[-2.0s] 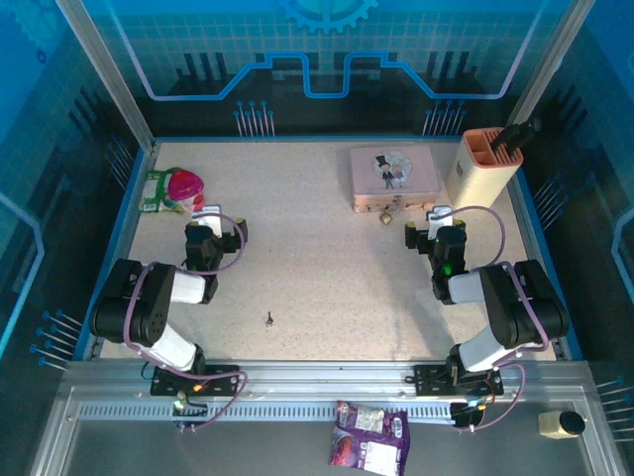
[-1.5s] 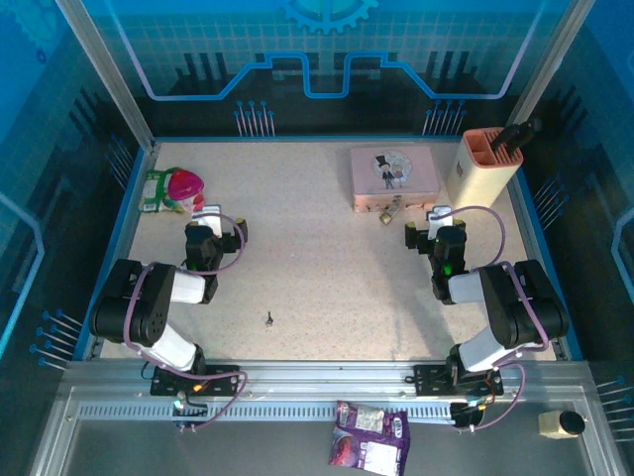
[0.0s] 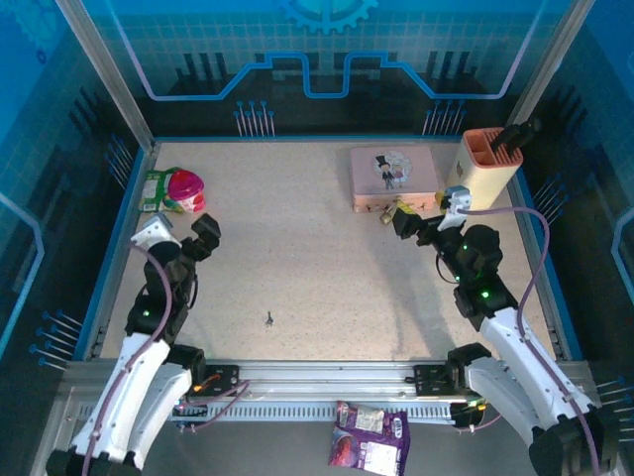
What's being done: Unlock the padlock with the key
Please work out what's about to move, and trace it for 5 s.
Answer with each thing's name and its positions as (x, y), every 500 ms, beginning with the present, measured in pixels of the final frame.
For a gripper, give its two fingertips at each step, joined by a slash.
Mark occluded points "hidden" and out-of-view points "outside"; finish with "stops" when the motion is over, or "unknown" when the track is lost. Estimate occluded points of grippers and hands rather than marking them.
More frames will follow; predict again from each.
small metal key: (269, 319) (269, 319) (269, 319) hidden hidden hidden hidden hidden (278, 292) (285, 272) (291, 265)
robot's left gripper: (175, 235)/(204, 216) (194, 265)/(221, 249) (174, 277)/(202, 259) (173, 282)/(200, 262) (173, 283)/(200, 263) (173, 283)/(200, 263) (173, 283)/(200, 262) (178, 281)/(204, 262) (226, 272)/(243, 261) (270, 263)/(281, 257) (272, 256)/(285, 251)
robot's right gripper: (400, 202)/(435, 195) (327, 268)/(355, 251) (274, 312)/(302, 299) (269, 320)/(285, 314) (267, 320)/(278, 317) (268, 322)/(276, 319) (270, 320)/(272, 319) (277, 316)/(278, 316) (283, 296)/(284, 296) (289, 274)/(289, 273) (293, 269)/(294, 268)

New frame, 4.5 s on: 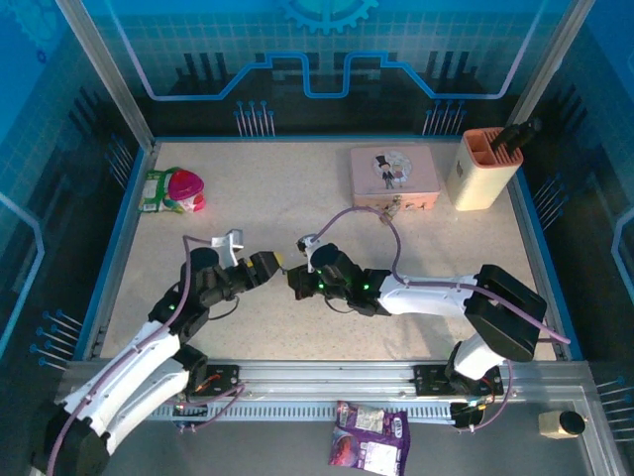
small metal key: (285, 272) (291, 265) (297, 258) (302, 252) (301, 253) hidden hidden (317, 249) (320, 269) (323, 286) (324, 287)
robot's left gripper: (269, 263)/(281, 257) (272, 256)/(285, 251) (280, 251)/(294, 263) (301, 249)/(311, 270) (304, 252)/(309, 263) (306, 256)/(307, 259) (305, 257)/(305, 257) (315, 252)/(316, 253) (317, 273)/(317, 273) (320, 289)/(320, 290) (320, 291)/(320, 291)
robot's right gripper: (289, 274)/(290, 274) (293, 269)/(294, 269) (306, 249)/(306, 249) (308, 249)/(309, 249) (307, 251)/(307, 250) (306, 251)/(307, 251) (307, 251)/(308, 251) (348, 240)/(355, 237) (345, 267)/(351, 260) (329, 290)/(331, 282) (328, 292)/(329, 284)

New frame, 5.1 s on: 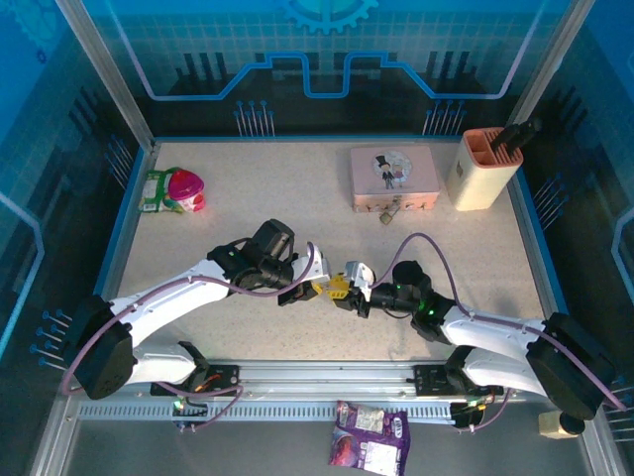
small metal key: (324, 287) (325, 288) (324, 280) (324, 271) (323, 265) (320, 264) (318, 266) (318, 268) (317, 271) stops
robot's left gripper: (320, 291)/(320, 292) (321, 292)/(321, 293) (320, 287)/(321, 291) (305, 261)/(312, 280) (310, 256)/(314, 270) (315, 263)/(316, 268) (315, 264)/(315, 265) (315, 268)/(315, 268) (315, 272)/(315, 272) stops
robot's right gripper: (327, 292)/(329, 284) (328, 291)/(329, 286) (329, 287)/(329, 286) (331, 273)/(331, 272) (325, 268)/(326, 268) (325, 269)/(325, 268) (323, 268)/(323, 267) (325, 268)/(329, 259) (324, 276)/(326, 270) stops

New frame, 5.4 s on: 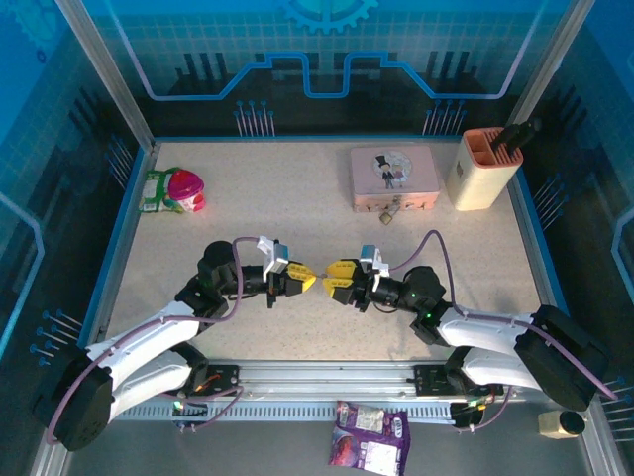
small metal key: (318, 277) (318, 277) (318, 277) (318, 278) (318, 278) (318, 278) (318, 279) (319, 278) (340, 261) (395, 243) (431, 247)
robot's left gripper: (315, 277)/(315, 277) (315, 278)/(315, 278) (315, 279)/(315, 279) (315, 279)/(315, 279) (315, 279)/(315, 279) (315, 279)/(315, 279) (315, 279)/(315, 279) (316, 278)/(316, 279) (312, 252)/(316, 261) (339, 223)/(346, 227) (386, 222)/(396, 227)
robot's right gripper: (325, 280)/(327, 270) (324, 278)/(326, 272) (324, 278)/(325, 273) (323, 281)/(326, 272) (324, 280)/(325, 274) (323, 282)/(325, 275) (324, 282)/(325, 277) (325, 279)/(325, 278) (341, 262)/(341, 261) (406, 240)/(407, 240) (441, 251)/(441, 251)

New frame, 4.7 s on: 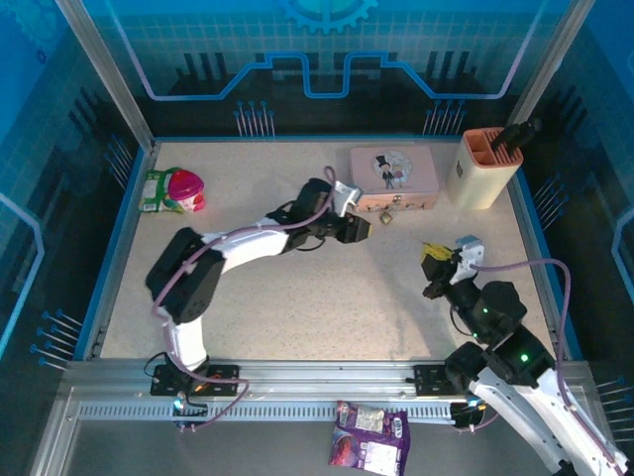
small metal key: (420, 242) (438, 250) (436, 251) (434, 252) (432, 252) (425, 252) (408, 253) (390, 252) (384, 254) (385, 258) (383, 266)
small brass padlock: (387, 216) hidden hidden hidden hidden hidden hidden hidden hidden hidden (350, 265)
pink tin box with cartoon lid: (394, 178) (394, 178) (394, 178) (394, 178) (392, 177) (383, 182) (361, 200) (335, 226) (333, 233) (342, 226) (346, 223)
robot's left gripper: (363, 225)/(371, 229) (386, 218)/(398, 223) (377, 213)/(395, 217) (378, 214)/(396, 217) (381, 215)/(391, 216) (371, 222)/(379, 223) (330, 234)/(338, 234) (292, 263)/(301, 264) (327, 274)/(336, 275) (342, 270)/(358, 272) (337, 272)/(350, 274)
robot's right gripper: (426, 245)/(426, 245) (443, 253)/(444, 253) (441, 255)/(441, 255) (439, 255)/(440, 255) (438, 256)/(438, 256) (430, 256)/(431, 256) (412, 256)/(413, 256) (390, 256)/(391, 255) (389, 258)/(390, 258) (392, 264)/(393, 263) (390, 267)/(391, 267)

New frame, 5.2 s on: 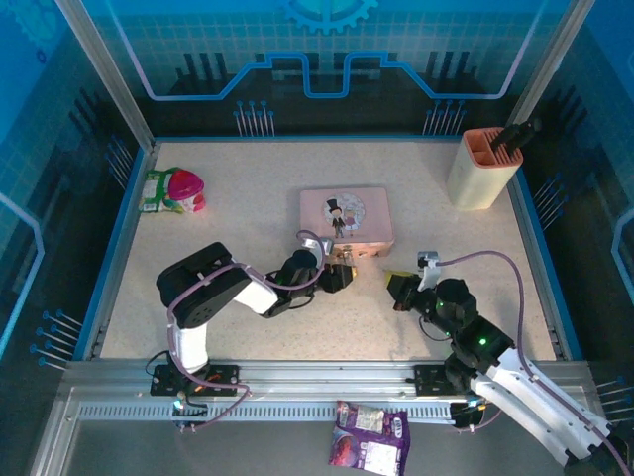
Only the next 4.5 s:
small metal key: (381, 270) (380, 274) (376, 283) (374, 286) (369, 277) (368, 269) (367, 267) stops
pink tin box with cartoon lid: (346, 223) (346, 223) (345, 223) (343, 219) (344, 214) (345, 211) stops
robot's left gripper: (341, 268)/(352, 270) (350, 262)/(359, 262) (355, 260)/(356, 260) (355, 256)/(355, 256) (357, 252)/(358, 252) stops
robot's right gripper: (388, 273)/(389, 273) (385, 278)/(385, 278) (383, 289)/(383, 289) (379, 291)/(379, 291) (374, 282)/(374, 282) (373, 273)/(373, 273) stops

